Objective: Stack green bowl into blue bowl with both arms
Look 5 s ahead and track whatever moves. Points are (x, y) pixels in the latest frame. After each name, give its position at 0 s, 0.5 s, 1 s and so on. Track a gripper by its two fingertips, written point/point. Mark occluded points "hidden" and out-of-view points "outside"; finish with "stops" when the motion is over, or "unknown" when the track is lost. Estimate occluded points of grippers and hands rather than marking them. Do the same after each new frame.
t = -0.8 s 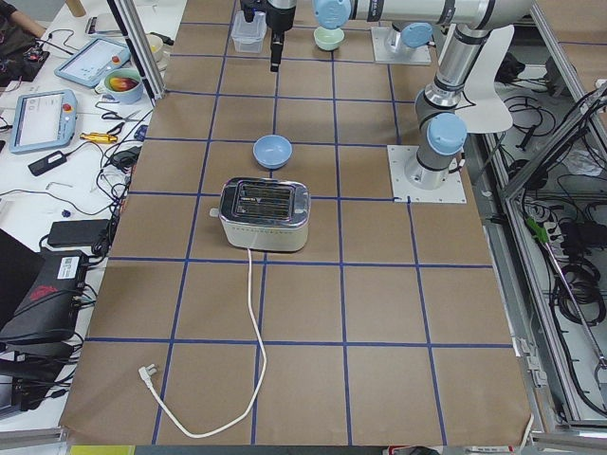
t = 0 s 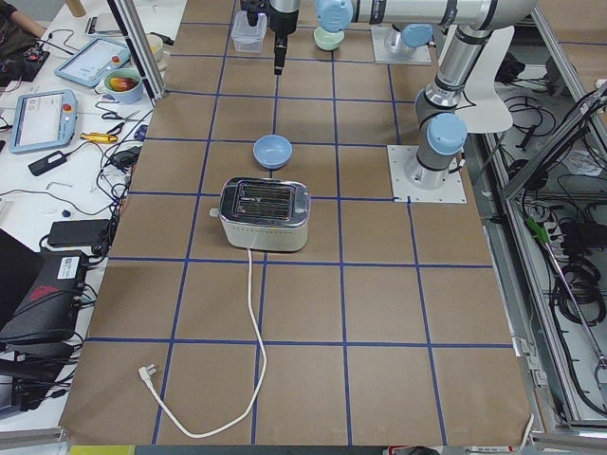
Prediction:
blue bowl: (272, 152) (272, 152) (272, 152) (273, 143) (274, 127) (276, 111) (291, 96) (297, 91) stops
green bowl: (328, 38) (328, 38) (328, 38) (328, 38) (328, 38) (328, 38) hidden hidden hidden (315, 34) (298, 38)
left gripper: (278, 75)/(278, 71) (276, 103)/(276, 98) (274, 132)/(274, 126) (274, 137)/(274, 131) (276, 119)/(276, 115) (278, 101)/(278, 98) (292, 87)/(292, 84) (293, 83)/(293, 79) (286, 83)/(286, 79) (280, 83)/(280, 80) (286, 76)/(286, 72)
right gripper: outside outside outside outside outside outside outside outside outside (317, 27)/(317, 24) (300, 30)/(300, 27)

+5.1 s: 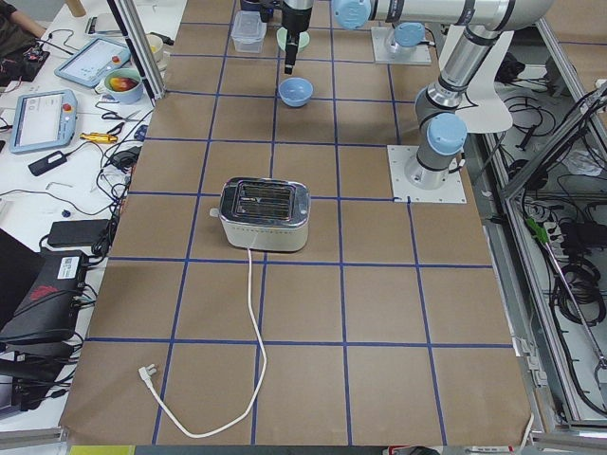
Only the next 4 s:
green bowl: (293, 39) (287, 57) (288, 72) (293, 80) (295, 87) stops
left gripper: (288, 74)/(288, 70) (281, 71)/(281, 67) (276, 68)/(276, 64) stops
right gripper: (295, 31)/(295, 28) (289, 48)/(289, 46) (291, 63)/(290, 59) (296, 69)/(294, 65) (298, 75)/(294, 70) outside outside outside outside

